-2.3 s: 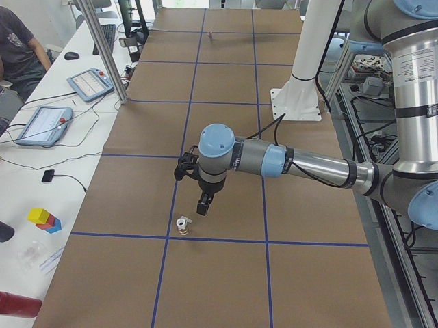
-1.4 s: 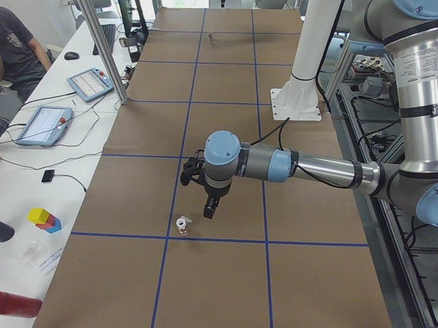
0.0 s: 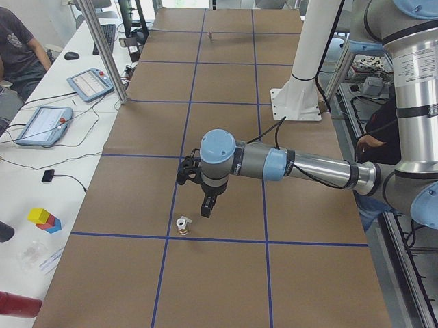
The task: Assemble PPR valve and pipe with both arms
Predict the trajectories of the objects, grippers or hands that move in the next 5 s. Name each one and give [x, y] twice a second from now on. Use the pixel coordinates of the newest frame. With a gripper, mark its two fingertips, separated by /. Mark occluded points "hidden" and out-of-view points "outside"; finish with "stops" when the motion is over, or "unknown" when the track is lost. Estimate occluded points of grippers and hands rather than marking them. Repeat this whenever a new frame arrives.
robot's left gripper: [208, 213]/[216, 191] [196, 217]/[204, 194] [188, 228]/[196, 206] [182, 239]/[191, 218] [177, 229]/[186, 210] [178, 230]/[186, 212] [179, 230]/[186, 215] [180, 229]/[186, 216] [179, 229]/[186, 215] [179, 230]/[185, 217] [179, 231]/[185, 219]

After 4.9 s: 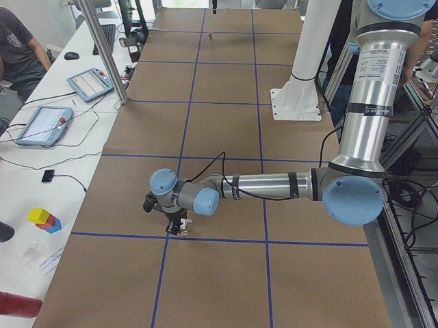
white and brass PPR valve: [183, 225] [180, 221] [180, 187] [186, 138] [195, 111] [197, 103] [198, 95] [200, 94] [202, 95] stops
robot's left gripper: [179, 232]/[185, 219] [178, 226]/[182, 218] [170, 194]/[173, 186] [183, 135]/[184, 128] [202, 104]/[200, 99] [202, 90]/[200, 86] [200, 91]/[197, 87] [203, 93]/[200, 90] stops

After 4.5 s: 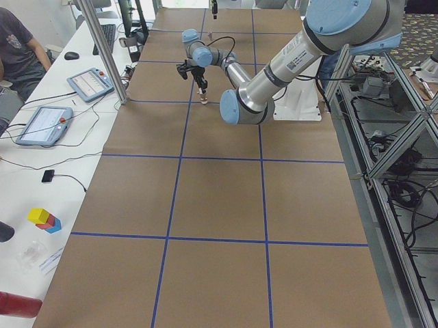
robot's left gripper: [205, 94]/[202, 91] [205, 94]/[203, 91] [206, 95]/[204, 92] [206, 95]/[203, 91] [207, 92]/[201, 83] [211, 92]/[207, 81] [215, 96]/[212, 83] stops
robot's right gripper: [217, 21]/[215, 15] [217, 21]/[215, 16] [217, 21]/[215, 15] [216, 20]/[215, 15] [216, 22]/[215, 16] [209, 30]/[208, 24] [207, 37]/[207, 31] [212, 36]/[213, 30] stops

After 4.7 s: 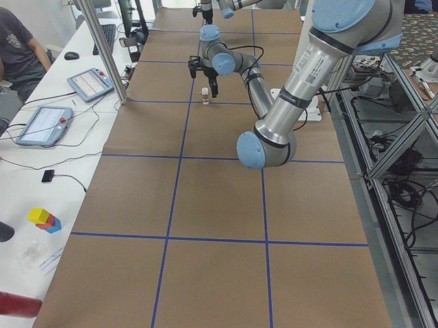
robot's left gripper: [214, 98]/[211, 85] [214, 98]/[211, 85] [214, 98]/[211, 85] [214, 98]/[211, 86] [213, 99]/[211, 86] [213, 113]/[213, 100] [205, 135]/[211, 121] [201, 146]/[207, 132] stops
robot's right gripper: [212, 37]/[213, 31] [212, 37]/[213, 33] [212, 38]/[213, 34] [212, 37]/[212, 35] [203, 36]/[204, 34] [192, 41]/[193, 39] [198, 58]/[199, 57] [205, 74]/[207, 73] [205, 81]/[207, 79] [204, 84]/[206, 82] [205, 86]/[207, 83]

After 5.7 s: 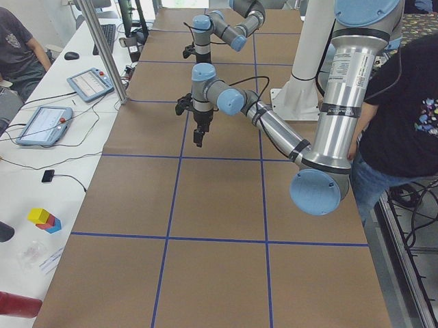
robot's right gripper: [206, 86]/[208, 84] [205, 87]/[207, 84] [206, 88]/[208, 85] [207, 89]/[208, 86] [206, 89]/[208, 86] [206, 90]/[208, 87] [205, 90]/[208, 86] [203, 91]/[209, 82] [201, 86]/[208, 77] [206, 63]/[211, 56] [209, 39]/[211, 32]

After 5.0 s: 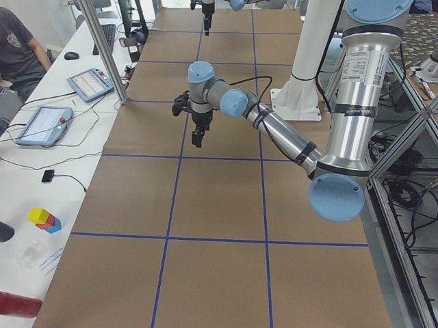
robot's left gripper: [199, 146]/[207, 131] [195, 161]/[204, 145] [191, 177]/[200, 160] [192, 180]/[200, 161] [192, 184]/[199, 165] [191, 185]/[198, 165] [190, 182]/[197, 162] [189, 178]/[197, 159] stops
robot's right gripper: [209, 39]/[211, 32] [214, 18]/[215, 12] [219, 12]/[218, 6] stops

